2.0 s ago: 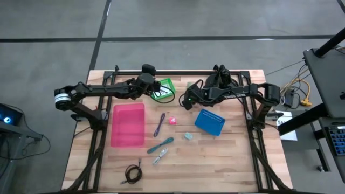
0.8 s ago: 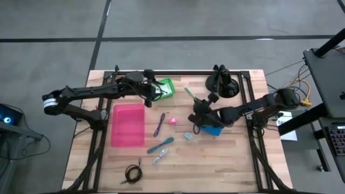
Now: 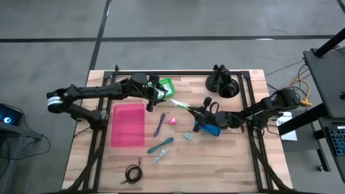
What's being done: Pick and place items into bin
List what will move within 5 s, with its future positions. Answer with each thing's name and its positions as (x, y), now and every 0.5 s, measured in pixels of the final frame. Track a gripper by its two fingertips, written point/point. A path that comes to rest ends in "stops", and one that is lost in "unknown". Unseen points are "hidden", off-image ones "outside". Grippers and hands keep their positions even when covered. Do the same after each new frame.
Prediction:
green and white notepad: (180, 104) (181, 100) (181, 100) (181, 100) (181, 99) (182, 98) (178, 94) (172, 89) (165, 84) (164, 87) (164, 87)
robot's left gripper: (168, 91)/(166, 99) (172, 92)/(171, 100) (177, 94)/(175, 102) (177, 94)/(176, 99) (177, 97)/(177, 98) (176, 95)/(176, 96) (172, 92)/(172, 93) (166, 89)/(166, 90) (160, 83)/(160, 84) (159, 85)/(159, 86) (159, 87)/(159, 88)
robot's right gripper: (187, 108)/(187, 107) (188, 104)/(188, 103) (188, 104)/(188, 104) (188, 104)/(188, 104) (187, 105)/(187, 105) (189, 103)/(190, 100) stops

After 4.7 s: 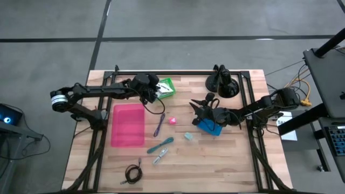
robot's left gripper: (160, 88)/(159, 88) (159, 84)/(158, 85) (161, 85)/(160, 87) (161, 79)/(160, 83) (156, 74)/(155, 78) (154, 73)/(155, 77) (165, 95)/(165, 100) (168, 109)/(165, 113) (166, 104)/(165, 108) (167, 100)/(167, 104) (165, 101)/(167, 103)

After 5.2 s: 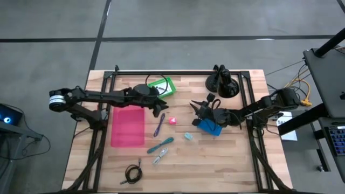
light blue pencil sharpener: (190, 137) (190, 137) (190, 137) (190, 137) (190, 137) (190, 137) (190, 137) (189, 136) (190, 137) (193, 135) (196, 133)
robot's right gripper: (190, 103)/(191, 101) (187, 123)/(188, 119) (185, 132)/(187, 123) (188, 142)/(191, 133) (188, 141)/(191, 133) (188, 139)/(191, 132) (188, 138)/(191, 132) (188, 138)/(189, 135) (188, 138)/(189, 135) (186, 139)/(187, 136) (189, 138)/(190, 134)

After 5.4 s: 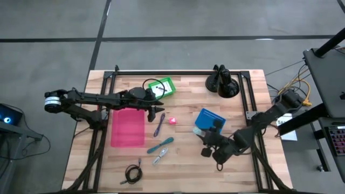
light blue pencil sharpener: (198, 131) (206, 127) (211, 123) (214, 121) (214, 119) (212, 121) (211, 124) (210, 122) (210, 118) stops
robot's right gripper: (197, 133)/(199, 130) (206, 128)/(208, 124) (210, 125)/(212, 122) (213, 123)/(215, 120) (212, 121)/(215, 118) (211, 122)/(213, 119) (209, 127)/(210, 124) (209, 126)/(210, 123) (209, 120)/(210, 117) stops

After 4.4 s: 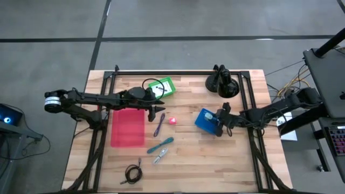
robot's left gripper: (165, 103)/(165, 107) (165, 103)/(165, 107) (165, 103)/(165, 107) (164, 103)/(165, 107) (164, 103)/(165, 107) (166, 103)/(167, 108) (176, 107)/(176, 114) (177, 112)/(178, 120) (175, 113)/(176, 121) (175, 115)/(176, 123) (174, 117)/(174, 125)
robot's right gripper: (209, 119)/(210, 116) (208, 118)/(209, 115) (207, 119)/(209, 115) (202, 117)/(204, 113) (206, 136)/(204, 130) (203, 131)/(202, 126) (202, 130)/(201, 125) (200, 126)/(200, 121) stops

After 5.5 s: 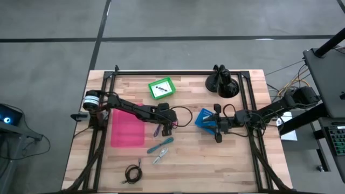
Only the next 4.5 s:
pink pencil sharpener: (174, 123) (176, 124) (177, 125) (179, 127) (180, 128) (182, 129) (182, 130) (182, 129) (183, 127) (189, 122)
robot's left gripper: (173, 117)/(174, 125) (173, 119)/(174, 124) (178, 121)/(178, 126) (180, 123)/(180, 128) (182, 126)/(181, 131) (184, 127)/(183, 132) (184, 127)/(183, 132) (184, 127)/(183, 133) (184, 124)/(182, 133) (181, 120)/(180, 129)
robot's right gripper: (200, 126)/(200, 122) (200, 126)/(200, 122) (200, 127)/(200, 124) (199, 138)/(197, 133) (186, 132)/(184, 127) (185, 132)/(183, 127) (184, 132)/(183, 128) (184, 132)/(183, 128) (185, 127)/(184, 123) (190, 123)/(190, 119)

